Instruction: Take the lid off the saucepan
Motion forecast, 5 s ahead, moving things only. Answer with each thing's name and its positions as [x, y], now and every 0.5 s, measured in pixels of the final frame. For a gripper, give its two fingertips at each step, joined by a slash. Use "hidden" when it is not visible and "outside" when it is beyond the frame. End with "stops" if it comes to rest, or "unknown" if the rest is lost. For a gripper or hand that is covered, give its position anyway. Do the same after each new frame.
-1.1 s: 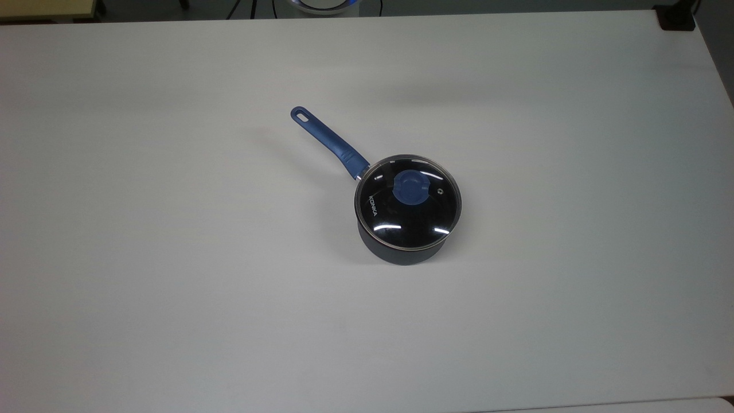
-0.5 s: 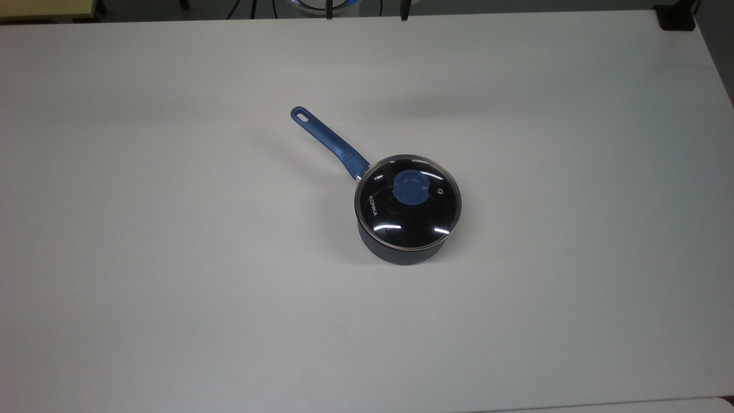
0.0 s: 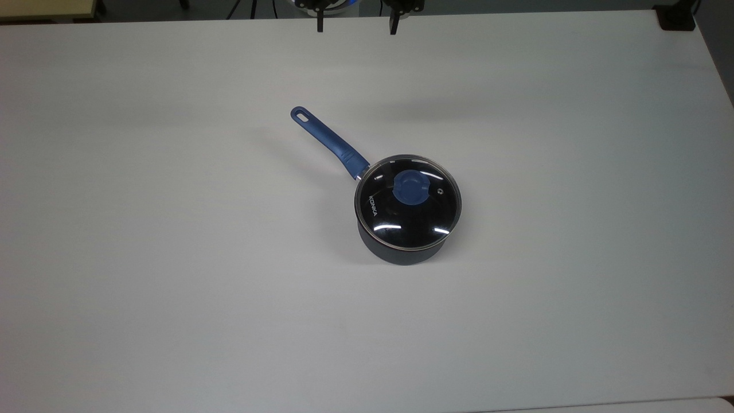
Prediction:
glass lid with blue knob: [408, 201] [408, 201] [408, 201] [408, 201] [408, 201] [408, 201] [408, 202] [400, 205] [371, 208] [254, 206] [227, 196]
robot gripper: [320, 31]/[392, 33] [318, 38]/[389, 41] [319, 43]/[390, 45] [341, 103]/[410, 104] [363, 159]/[425, 156] [389, 185]/[443, 177] [390, 193]/[438, 185] [383, 195]/[426, 191] [352, 196]/[395, 194] [231, 192]/[271, 196] [203, 182]/[242, 188]

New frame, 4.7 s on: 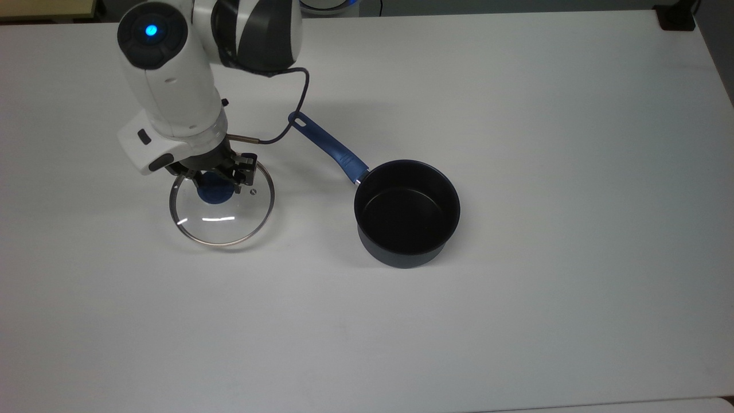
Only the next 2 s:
robot gripper: [197, 185]/[237, 192] [208, 179]/[246, 185] [209, 178]/[248, 184] [202, 169]/[258, 176] [208, 118]/[275, 128]

